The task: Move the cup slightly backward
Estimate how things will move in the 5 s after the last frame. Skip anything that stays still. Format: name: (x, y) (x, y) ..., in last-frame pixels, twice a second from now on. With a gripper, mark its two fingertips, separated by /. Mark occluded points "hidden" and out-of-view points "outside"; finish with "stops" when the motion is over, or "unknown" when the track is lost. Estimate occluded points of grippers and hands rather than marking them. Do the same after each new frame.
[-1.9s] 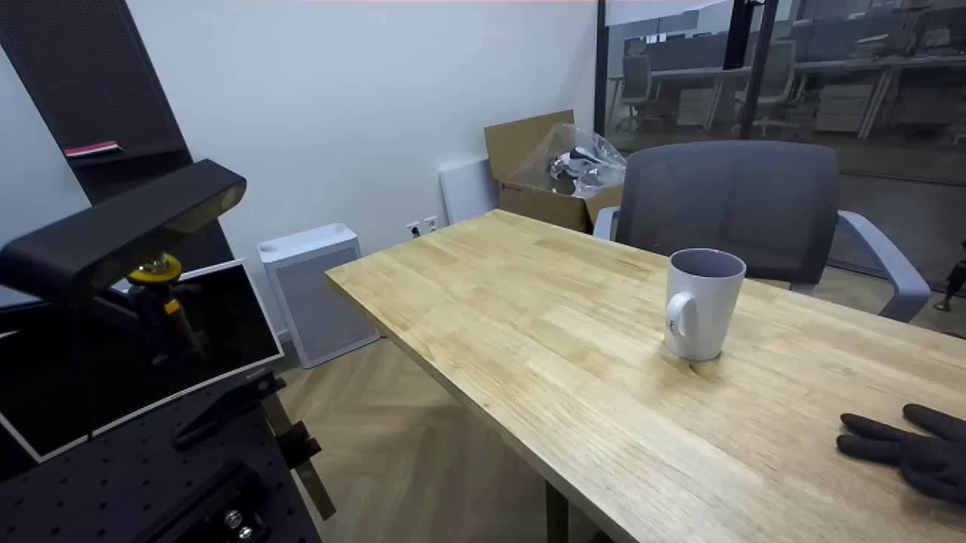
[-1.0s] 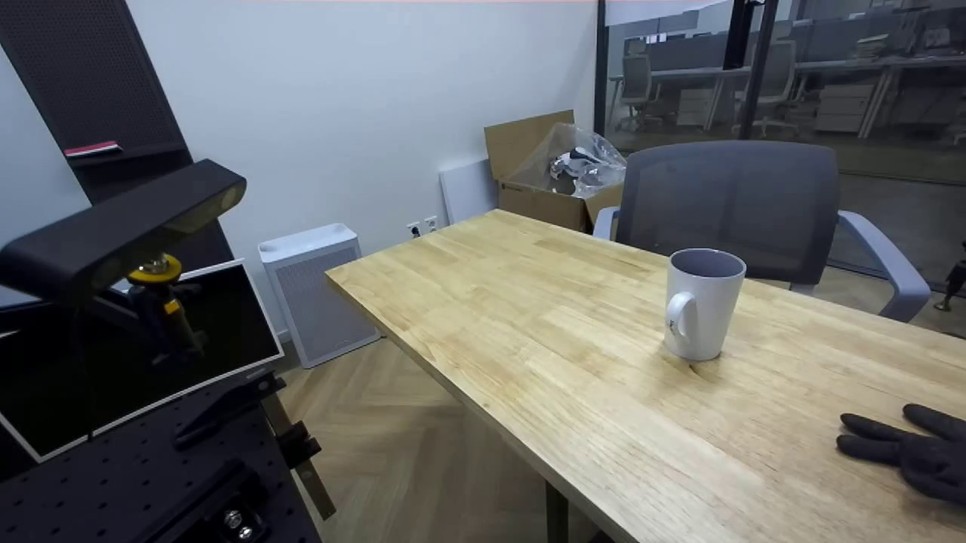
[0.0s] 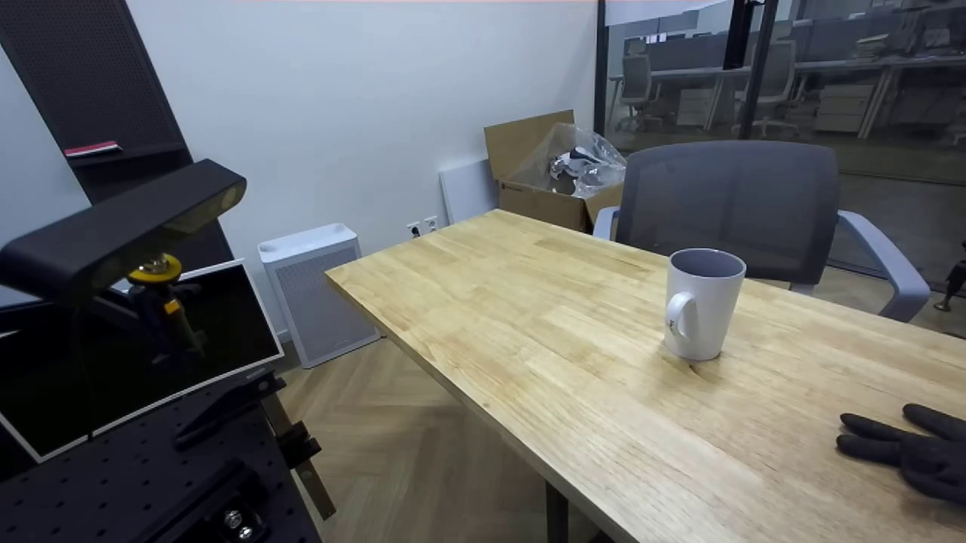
gripper: outside outside/(886, 53) outside/(864, 100) outside/(814, 141) (883, 209)/(769, 194) (828, 228)/(733, 212) (823, 226)/(728, 210) (823, 226)/(728, 210) (823, 228)/(729, 213) (799, 242)/(712, 231) (777, 259)/(695, 249)

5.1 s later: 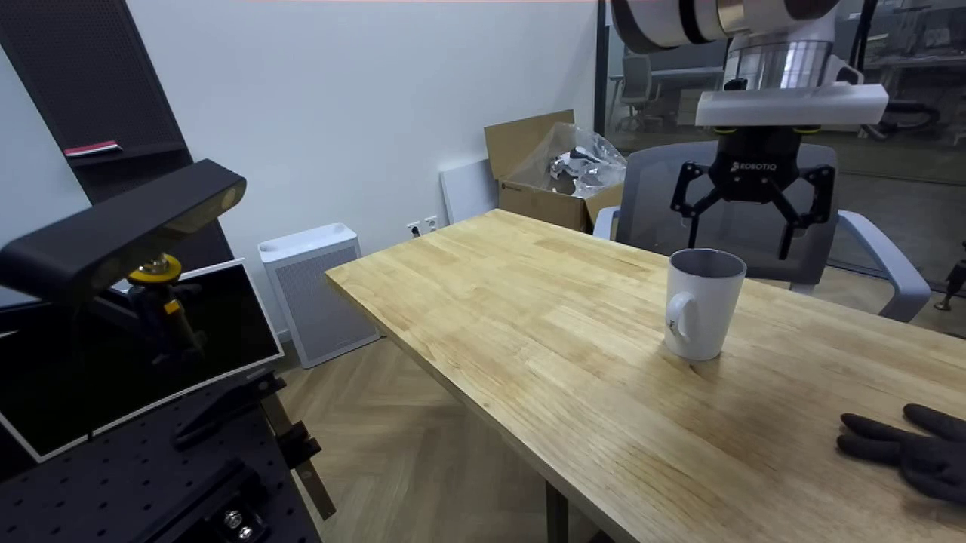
white mug: (703, 305) (703, 305) (703, 305) (703, 305) (703, 305) (703, 305) (703, 305) (708, 304) (715, 299) (724, 279) (729, 261)
gripper: (777, 261)/(694, 251) (784, 268)/(699, 257) (791, 283)/(706, 269) (787, 294)/(704, 280) (783, 301)/(701, 287) (769, 310)/(701, 298) (746, 313)/(720, 308) (743, 313)/(735, 311) (752, 307)/(743, 305) (766, 278)/(757, 277) (767, 267)/(758, 266)

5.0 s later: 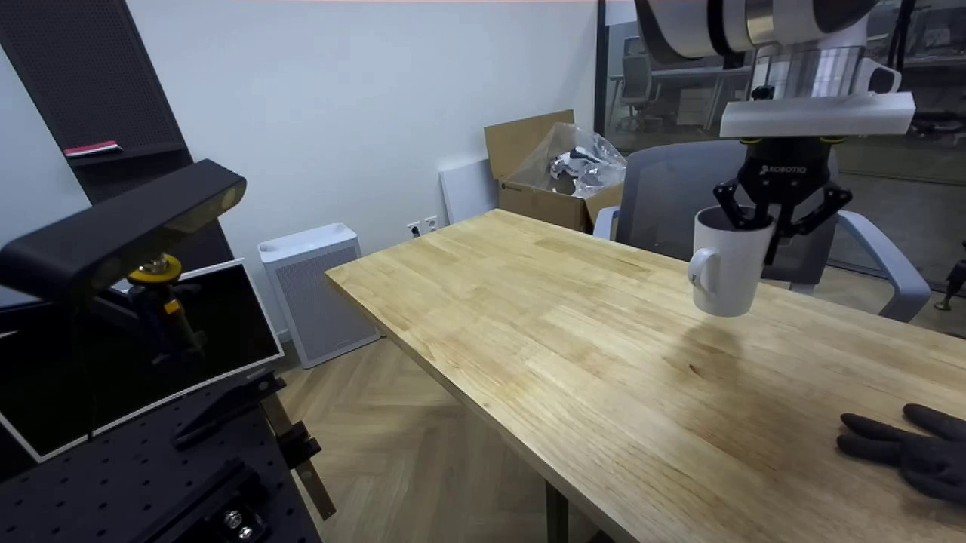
white mug: (729, 261) (703, 264) (681, 270) (651, 286) (620, 314) (624, 324) (629, 327) stops
gripper: (767, 267)/(758, 266) (739, 269)/(730, 268) (718, 276)/(709, 274) (686, 291)/(678, 289) (656, 318)/(648, 316) (659, 327)/(651, 326) (665, 328)/(656, 327) (690, 330)/(641, 322) (721, 293)/(640, 286) (732, 233)/(649, 234) (741, 214)/(654, 216)

